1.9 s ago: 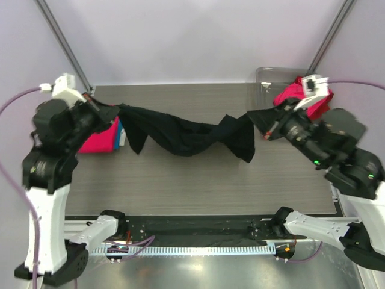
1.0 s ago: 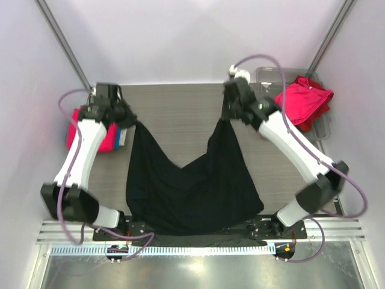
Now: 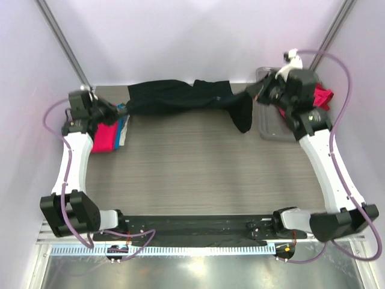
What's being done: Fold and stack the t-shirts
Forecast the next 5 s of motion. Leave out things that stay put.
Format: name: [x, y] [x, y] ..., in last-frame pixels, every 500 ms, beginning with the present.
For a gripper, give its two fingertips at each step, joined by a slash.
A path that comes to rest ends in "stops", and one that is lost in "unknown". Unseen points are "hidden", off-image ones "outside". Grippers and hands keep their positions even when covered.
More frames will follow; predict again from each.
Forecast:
black t-shirt: [189, 100] [187, 125] [186, 129] [186, 127] [187, 123] [188, 120] [189, 119] stops
robot's left gripper: [126, 110]/[126, 110] [124, 156]/[124, 156] [118, 167]/[118, 167] [115, 158]/[115, 158] [115, 144]/[115, 143] [118, 135]/[118, 135] [117, 128]/[117, 128] [117, 121]/[117, 121] [123, 124]/[130, 112] [119, 140]/[129, 124] [121, 153]/[129, 137]
robot's right gripper: [248, 88]/[248, 88] [255, 149]/[255, 149] [247, 160]/[247, 160] [244, 128]/[244, 128] [241, 106]/[241, 106] [245, 91]/[245, 91] [248, 86]/[248, 86] [244, 78]/[244, 78] [236, 81]/[245, 86] [247, 124]/[254, 131] [246, 137]/[251, 146]

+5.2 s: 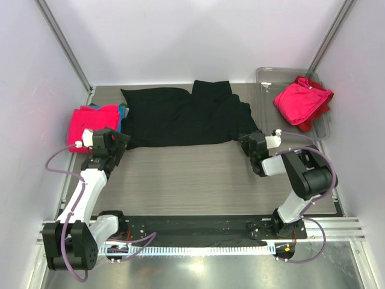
black t-shirt: [189, 117] [195, 120] [201, 125] [203, 127] [200, 122] [193, 119] [183, 124] [188, 128] [184, 92] [188, 93] [193, 127]
robot's left gripper: [120, 153]/[128, 136] [123, 156]/[131, 140] [133, 167]/[141, 154] [137, 153]/[140, 145] [131, 144]/[131, 144] [115, 143]/[115, 143] [84, 114]/[84, 114] [95, 90]/[95, 90] [89, 62]/[89, 62] [122, 120]/[122, 120] [123, 153]/[123, 152]
robot's right gripper: [242, 134]/[245, 142] [256, 138]/[256, 138] [267, 159]/[267, 159] [267, 162]/[267, 162] [267, 152]/[267, 152] [268, 141]/[268, 141] [280, 97]/[280, 97] [268, 66]/[268, 66] [270, 36]/[270, 36] [250, 105]/[250, 105] [255, 146]/[255, 146]

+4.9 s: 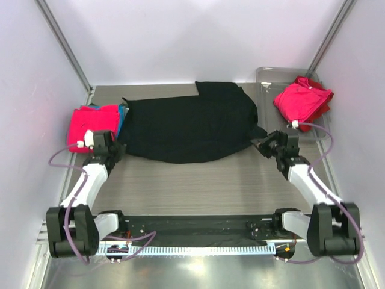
black t-shirt: [192, 125] [196, 139] [195, 146] stops
robot's left gripper: [123, 149]/[123, 149] [119, 170]/[119, 170] [109, 180]/[118, 164] [114, 144]/[128, 129] [124, 126]/[141, 116] [121, 114]/[140, 107] [123, 112]/[140, 107] [129, 115]/[143, 113] [131, 112]/[142, 111] [133, 115]/[136, 115] [132, 115]/[132, 115]
robot's right gripper: [253, 142]/[253, 142] [265, 168]/[265, 168] [266, 162]/[273, 169] [249, 110]/[258, 115] [232, 78]/[245, 82] [231, 88]/[242, 91] [227, 90]/[235, 93] [228, 93]/[228, 93] stops

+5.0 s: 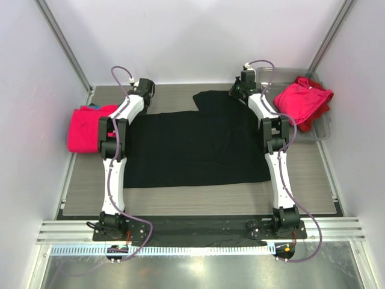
black t-shirt: [195, 146] [195, 145] [196, 145] [196, 145] [196, 145] [196, 145] [196, 146] [194, 148] [194, 149] [194, 151] [194, 154]
robot's left gripper: [132, 115]/[132, 115] [124, 114]/[132, 113] [125, 112]/[133, 111] [129, 117]/[131, 117] [130, 115]/[130, 115] [128, 116]/[128, 116] [124, 121]/[124, 121] [127, 117]/[127, 117] [127, 118]/[127, 118] [126, 120]/[126, 120] [120, 128]/[120, 128]
robot's right gripper: [229, 93]/[229, 93] [234, 83]/[234, 83] [233, 84]/[233, 84] [233, 84]/[233, 84] [234, 83]/[234, 83] [235, 86]/[235, 86] [238, 84]/[238, 84] [241, 96]/[241, 96] [245, 103]/[245, 103] [252, 115]/[252, 115] [258, 124]/[258, 124]

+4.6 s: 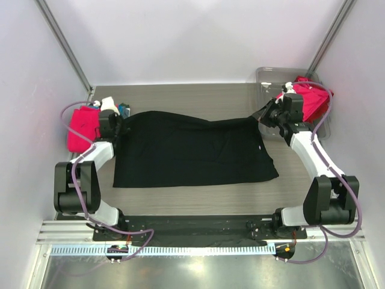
black t-shirt: [194, 151] [194, 155] [194, 159] [194, 161] [194, 161] [194, 161] [194, 161] [188, 160] [181, 161] [182, 164] [183, 166]
robot's left gripper: [123, 123]/[123, 123] [120, 128]/[120, 128] [115, 137]/[115, 137] [104, 145]/[113, 135] [103, 139]/[115, 128] [137, 133]/[150, 125] [161, 147]/[174, 143] [162, 154]/[175, 150] [169, 175]/[180, 170] [156, 181]/[170, 172] [156, 174]/[171, 165]
robot's right gripper: [254, 115]/[254, 115] [259, 127]/[259, 127] [263, 147]/[263, 147] [266, 153]/[270, 158] [254, 149]/[260, 153] [247, 145]/[256, 149] [259, 166]/[265, 173] [254, 160]/[258, 164] [225, 127]/[229, 130] [225, 111]/[233, 116] [215, 104]/[217, 105]

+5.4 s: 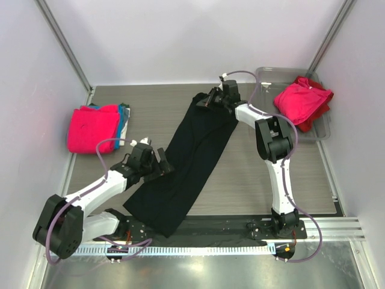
robot's left gripper: [158, 175]/[173, 169] [158, 180]/[172, 174] [156, 181]/[171, 175] [159, 155]/[176, 149] [184, 122]/[193, 118] [191, 119]/[196, 116] [192, 118]/[193, 118] [196, 118]/[196, 118] [216, 132]/[216, 132] [222, 153]/[222, 153] [218, 154]/[228, 154]
robot's right gripper: [198, 105]/[198, 105] [197, 101]/[197, 101] [206, 89]/[207, 91] [213, 104]/[219, 106] [227, 130]/[233, 131] [238, 130]/[244, 132] [240, 129]/[245, 131] [242, 129]/[247, 131] [252, 132]/[257, 135] [253, 134]/[258, 138] [247, 137]/[252, 140]

